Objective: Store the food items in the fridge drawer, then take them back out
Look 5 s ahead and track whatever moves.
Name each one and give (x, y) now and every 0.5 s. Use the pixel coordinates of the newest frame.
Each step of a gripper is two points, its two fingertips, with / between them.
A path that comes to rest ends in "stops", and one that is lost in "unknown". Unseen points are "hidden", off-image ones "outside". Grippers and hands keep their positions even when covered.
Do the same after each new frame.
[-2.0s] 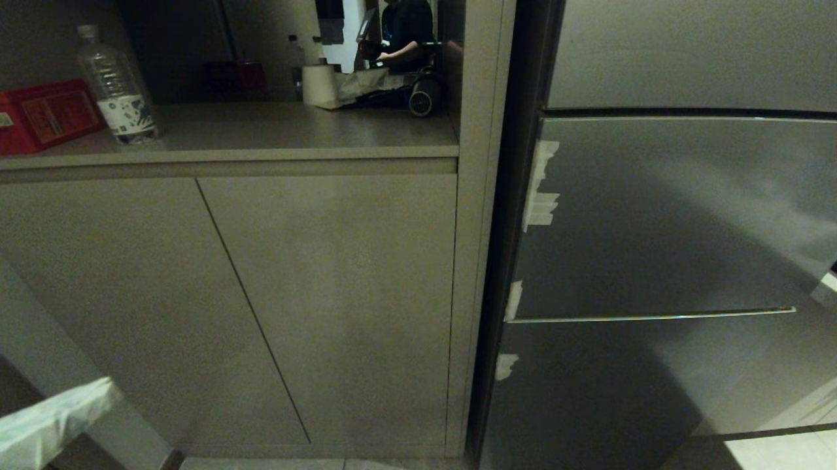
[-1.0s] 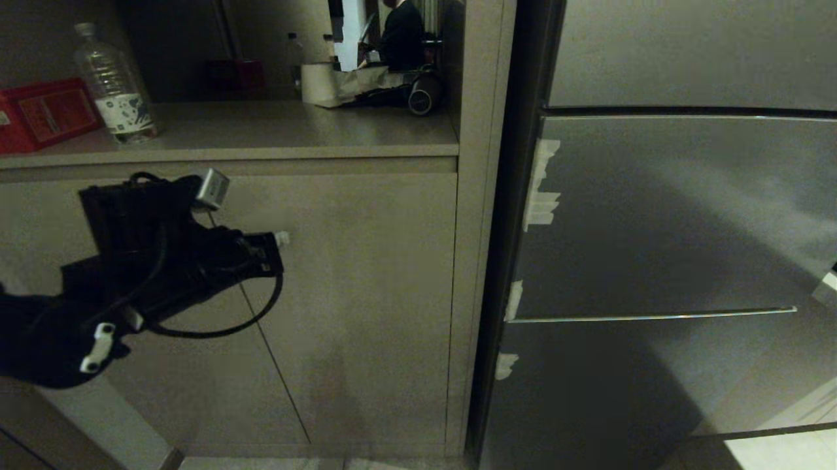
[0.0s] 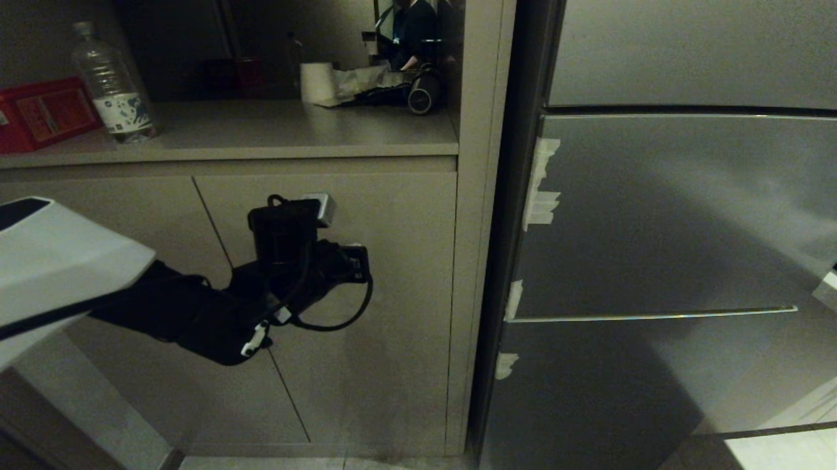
robot's left gripper: (353, 240)/(355, 240) (361, 240)/(362, 241) (358, 238)/(360, 238) (361, 227)/(363, 227) (369, 229)/(371, 229) (399, 230)/(400, 231) (449, 223)/(451, 224) (476, 198)/(478, 198) (495, 198)/(497, 198) (509, 194)/(511, 194) (524, 205)/(525, 206)

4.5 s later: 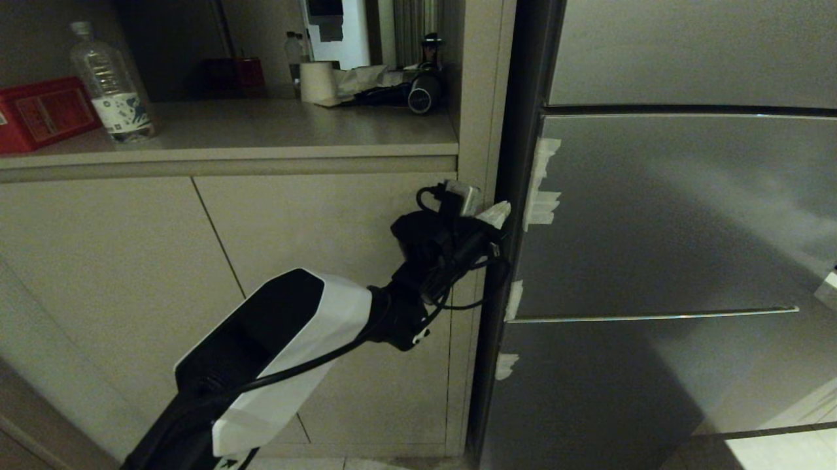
silver fridge door: (680, 213) (680, 213) (680, 213) (681, 213) (684, 214) (687, 216) (688, 219) (691, 223) (698, 229) (712, 239) (721, 246)
robot's left gripper: (510, 195)/(512, 195) (524, 205)/(526, 206) (530, 210)/(532, 211) (548, 218)/(549, 219) (556, 221)/(558, 222) (568, 230)/(570, 231) (554, 231)/(556, 232) (547, 242)/(549, 243) (567, 261)/(570, 262) (593, 279)/(595, 280) (611, 278)/(614, 279)

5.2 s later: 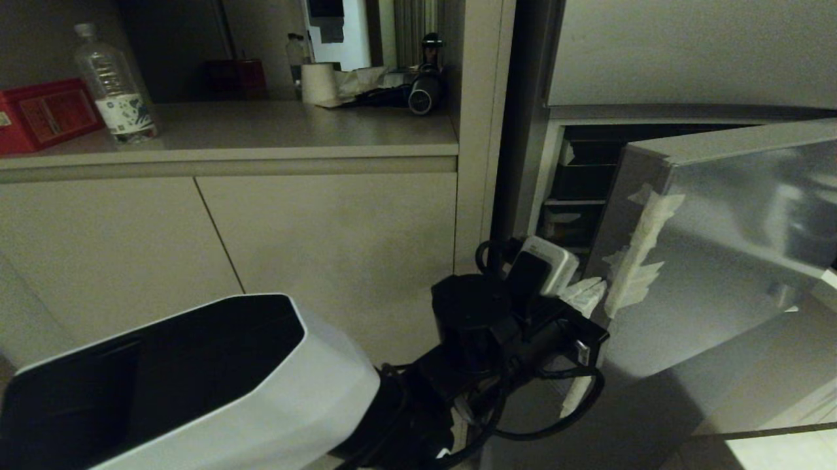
silver fridge door: (723, 248) (744, 269) (765, 290) (710, 264) (656, 238) (612, 216) (611, 211) stops
clear plastic fridge drawer: (654, 238) (605, 231) (556, 225) (470, 226) (384, 227) (315, 228) stops
green vegetable: hidden hidden (526, 210) (448, 212) (370, 213) (307, 214) stops
small orange-brown food item: hidden hidden (476, 230) (395, 237) (314, 244) (249, 249) stops
robot's left gripper: (602, 271)/(605, 273) (607, 263)/(610, 264) (597, 267)/(600, 269) (591, 265)/(594, 267) (598, 246)/(602, 248) (537, 219)/(540, 220) (410, 177)/(413, 177) (169, 162)/(173, 161) outside outside outside

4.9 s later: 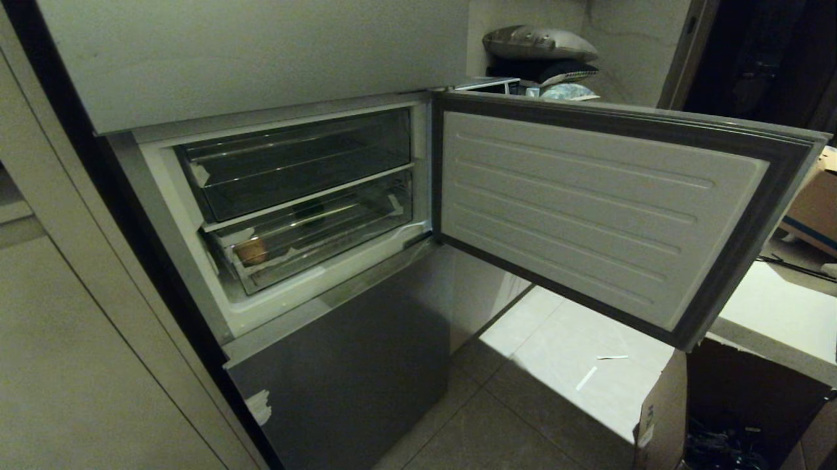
silver fridge door: (609, 205) (608, 205) (620, 207) (722, 225) (783, 250) (826, 295) stops
clear plastic fridge drawer: (316, 228) (316, 228) (331, 228) (452, 221) (568, 227) (671, 242) (677, 243) stops
green vegetable: (309, 214) (308, 214) (322, 213) (434, 205) (538, 210) (631, 224) stops
small orange-brown food item: (250, 249) (250, 249) (265, 247) (381, 233) (485, 231) (571, 237) stops
robot's right gripper: outside outside outside outside outside outside outside outside outside (678, 286)/(722, 276) (604, 262)/(651, 256)

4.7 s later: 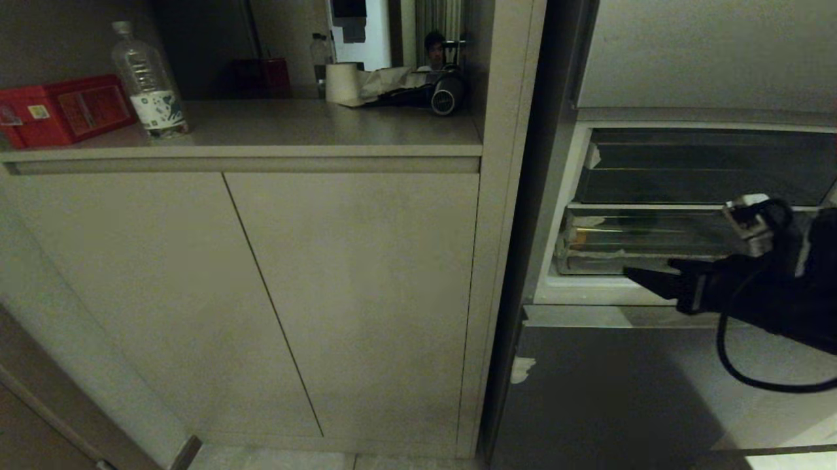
robot's right gripper: (627, 270)/(671, 262) (591, 257)/(639, 251) (570, 254)/(616, 247) (568, 244)/(616, 240) (565, 238)/(614, 235) (559, 237)/(608, 234) (560, 235)/(609, 233) (560, 233)/(609, 230) (559, 231)/(607, 229) (558, 231)/(606, 229) (558, 231)/(576, 230)

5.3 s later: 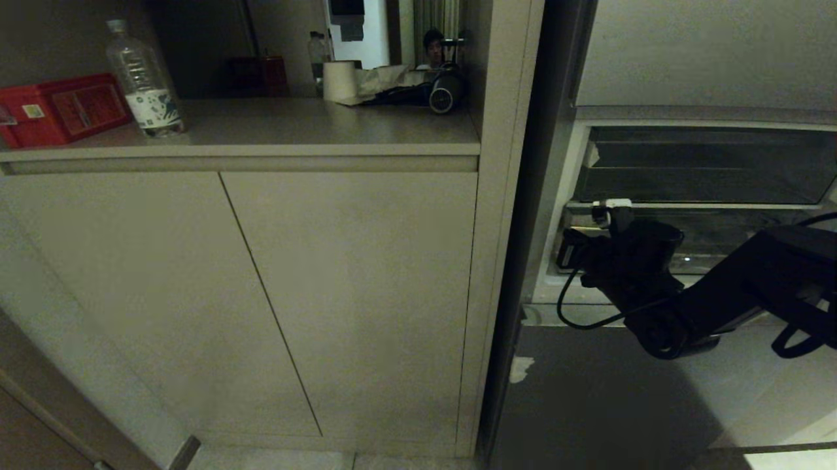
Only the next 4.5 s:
clear plastic fridge drawer: (677, 243) (681, 246) (693, 259) (703, 267) (704, 268) (704, 268) (704, 268) (704, 268) (709, 274) (714, 282)
green vegetable: hidden hidden hidden (668, 242) (670, 243) (670, 243) (670, 243) hidden hidden (685, 259)
small orange-brown food item: (577, 238) (577, 238) (582, 244) (592, 258) (592, 260) (592, 260) (592, 260) (592, 260) (598, 268) (603, 278)
robot's right gripper: (557, 230)/(559, 230) (564, 236)/(566, 236) (585, 253)/(587, 253) (596, 270)/(615, 268) (600, 290)/(645, 285) (641, 248)/(704, 246) (637, 233)/(699, 233) (625, 236)/(683, 237) (638, 255)/(700, 255) (661, 264)/(729, 264)

